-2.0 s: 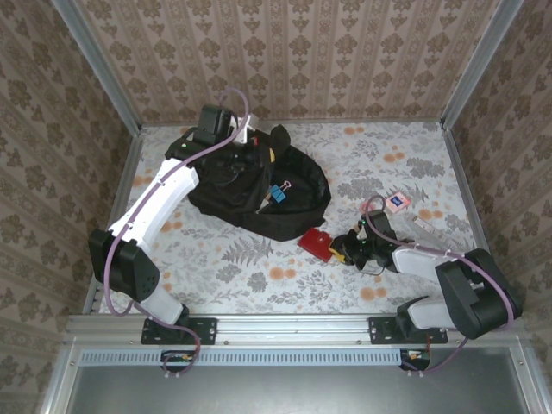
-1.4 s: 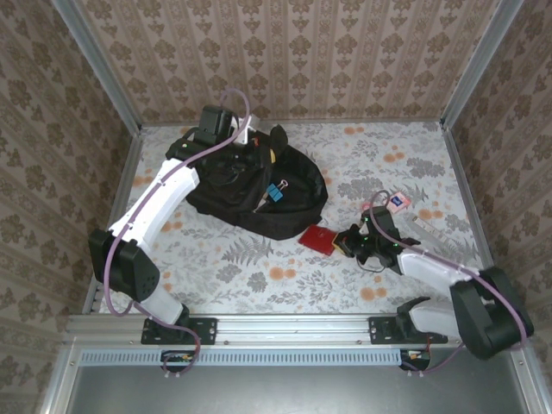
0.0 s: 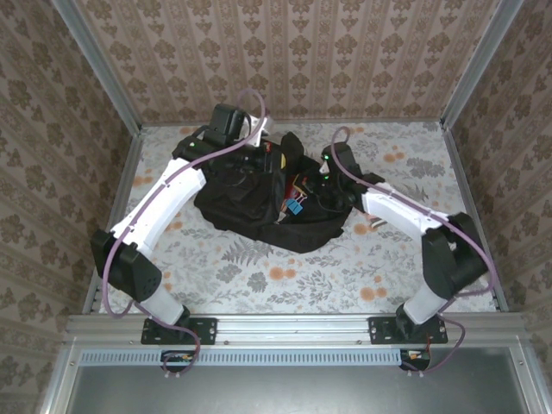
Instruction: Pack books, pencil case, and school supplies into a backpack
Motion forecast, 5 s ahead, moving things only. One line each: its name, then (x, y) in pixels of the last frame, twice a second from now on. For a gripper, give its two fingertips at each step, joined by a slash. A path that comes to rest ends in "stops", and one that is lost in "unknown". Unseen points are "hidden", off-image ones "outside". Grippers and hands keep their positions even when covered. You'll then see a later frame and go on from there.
black backpack: (267, 195) (259, 189) stops
red wallet: (290, 190) (279, 193) stops
robot's left gripper: (285, 160)/(285, 160) (277, 157)/(277, 157) (277, 158)/(277, 158) (278, 158)/(278, 158) (276, 157)/(276, 157) (275, 155)/(275, 155) (275, 156)/(275, 156) (276, 156)/(276, 156) (282, 161)/(282, 161) stops
robot's right gripper: (295, 183)/(295, 184) (276, 179)/(289, 191) (321, 169)/(339, 179) (382, 178)/(409, 197) (384, 192)/(404, 213) (386, 188)/(402, 210) (383, 192)/(395, 210) (385, 188)/(395, 203) (385, 165)/(400, 185) (379, 179)/(395, 202) (381, 188)/(391, 203)

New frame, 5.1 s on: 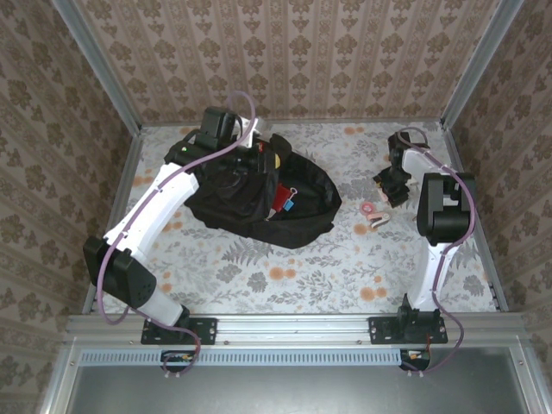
pink box with blue label: (391, 194) (392, 191) hidden (289, 185) (284, 176) (285, 178) stops
clear plastic pencil case: (429, 232) (429, 232) (429, 232) hidden hidden (429, 232) (429, 232) (429, 232) (422, 232) (415, 232) (406, 232)
robot's right gripper: (382, 188)/(391, 203) (386, 184)/(395, 197) (330, 156)/(342, 163) (282, 178)/(294, 184) (276, 165)/(292, 177) (341, 163)/(363, 175) (422, 199)/(443, 223) (420, 200)/(441, 221) (415, 205)/(433, 228) (405, 211)/(422, 232) (398, 222)/(412, 237)

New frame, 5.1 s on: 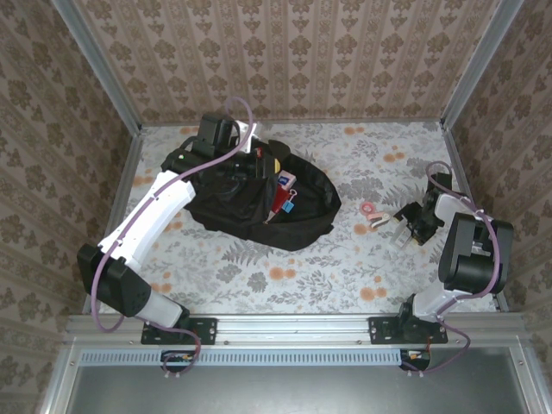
black backpack: (260, 194) (260, 194) (260, 194) (260, 194) (260, 194) (260, 196) (260, 196) (254, 193) (254, 194) (260, 202) (260, 209)
clear plastic pencil case: (405, 232) (405, 231) (403, 232) (398, 229) (392, 223) (337, 204) (285, 198) (268, 203) (272, 204) (278, 210) (277, 212)
robot's left gripper: (280, 165)/(280, 165) (280, 165)/(280, 165) (280, 165)/(280, 165) (280, 165)/(280, 165) (280, 166)/(280, 166) (284, 167)/(284, 167) (284, 168)/(284, 168) (279, 166)/(279, 166) (279, 165)/(279, 165) (288, 177)/(288, 177) (282, 187)/(282, 187)
robot's right gripper: (398, 222)/(412, 237) (398, 223)/(412, 237) (401, 226)/(412, 236) (400, 231)/(411, 240) (393, 212)/(403, 222) (333, 190)/(344, 198) (280, 184)/(291, 192) (260, 183)/(278, 197) (274, 183)/(295, 194) (343, 185)/(367, 197) (370, 207)/(386, 223)

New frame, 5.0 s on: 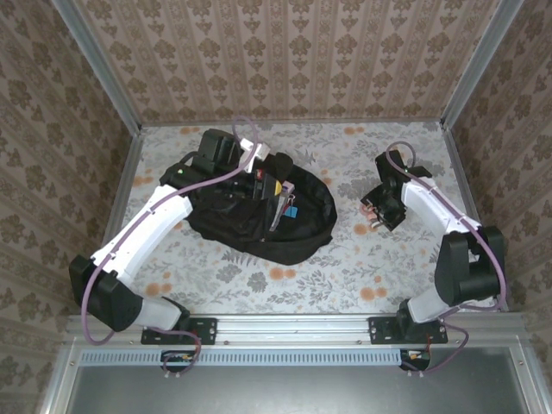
black backpack: (260, 209) (260, 209) (260, 209) (260, 209) (259, 208) (259, 206) (259, 205) (254, 200) (248, 198) (251, 201) (257, 206)
small pink stapler: (378, 220) (378, 220) (378, 220) (378, 221) (359, 220) (327, 215) (296, 210) (278, 209) hidden hidden hidden
robot's left gripper: (282, 187)/(282, 187) (281, 188)/(281, 188) (282, 188)/(282, 188) (281, 186)/(281, 186) (281, 187)/(281, 187) (281, 185)/(281, 185) (278, 181)/(278, 181) (282, 165)/(282, 165) (277, 165)/(277, 165) (273, 166)/(273, 166) (285, 179)/(285, 179)
robot's right gripper: (370, 207)/(386, 223) (375, 208)/(384, 228) (382, 209)/(388, 227) (384, 216)/(387, 228) (386, 218)/(389, 226) (376, 194)/(380, 202) (296, 189)/(303, 195) (261, 187)/(268, 195) (246, 179)/(259, 197) (269, 181)/(283, 193) (337, 159)/(359, 170)

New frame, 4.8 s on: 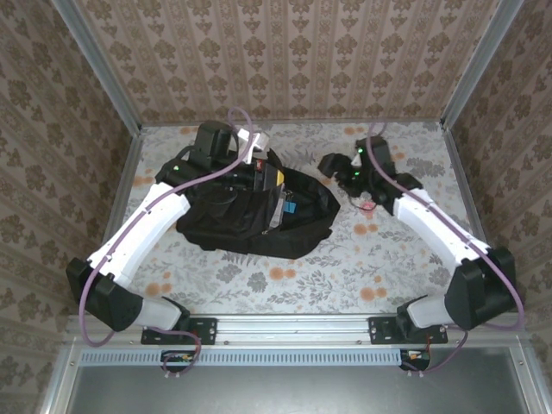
black backpack: (256, 205) (259, 208) (259, 208) (259, 208) (259, 208) (259, 208) (259, 208) (270, 210) (273, 212) (266, 215) (264, 217)
clear plastic pencil case: (277, 211) (279, 214) (279, 214) (279, 214) (279, 214) (279, 214) (279, 214) (291, 218) (295, 223) (296, 227) (304, 230)
blue binder clip: (289, 204) (292, 206) (292, 206) (292, 206) (292, 206) (292, 206) (292, 206) (303, 211) hidden (301, 216) (306, 216)
robot's left gripper: (283, 176)/(283, 176) (286, 180)/(286, 180) (286, 181)/(286, 181) (286, 181)/(286, 181) (285, 180)/(285, 180) (284, 179)/(284, 179) (284, 179)/(285, 179) (299, 181)/(299, 181) (308, 187)/(308, 187) (306, 190)/(306, 190) (305, 192)/(305, 192)
robot's right gripper: (319, 166)/(335, 178) (343, 179)/(373, 186) (354, 195)/(384, 199) (353, 206)/(380, 211) (356, 208)/(377, 212) (359, 211)/(374, 214) (364, 205)/(378, 209) (324, 200)/(338, 202) (284, 210)/(296, 214) (247, 203)/(262, 217) (270, 202)/(287, 218)

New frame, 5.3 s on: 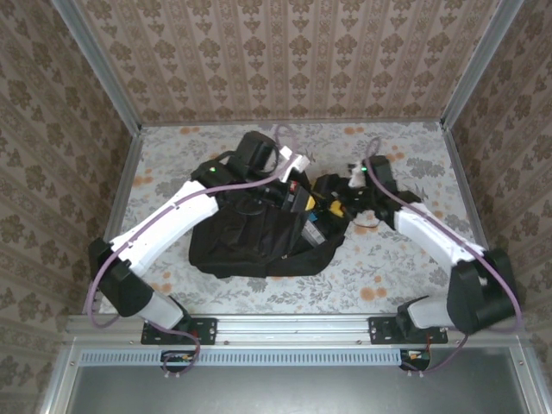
black backpack: (267, 219) (272, 231) (273, 231) (273, 231) (277, 223) (284, 210) stops
clear plastic pencil case: (311, 232) (322, 256) (323, 257) hidden hidden hidden hidden hidden hidden hidden hidden
robot's left gripper: (315, 203)/(315, 203) (330, 235)/(340, 241) (244, 238)/(258, 241) (225, 292)/(240, 294) (238, 261)/(249, 260) (242, 235)/(254, 233) (255, 248)/(267, 245) (255, 251)/(266, 248) (252, 251)/(263, 247) (249, 243)/(259, 236) (254, 237)/(255, 237)
robot's right gripper: (311, 190)/(327, 205) (335, 189)/(353, 203) (318, 193)/(338, 202) (318, 200)/(339, 207) (326, 199)/(346, 206) (311, 231)/(324, 228) (294, 259)/(303, 254) (287, 258)/(297, 254) (285, 263)/(289, 261) (284, 258)/(286, 257) (281, 258)/(288, 255)

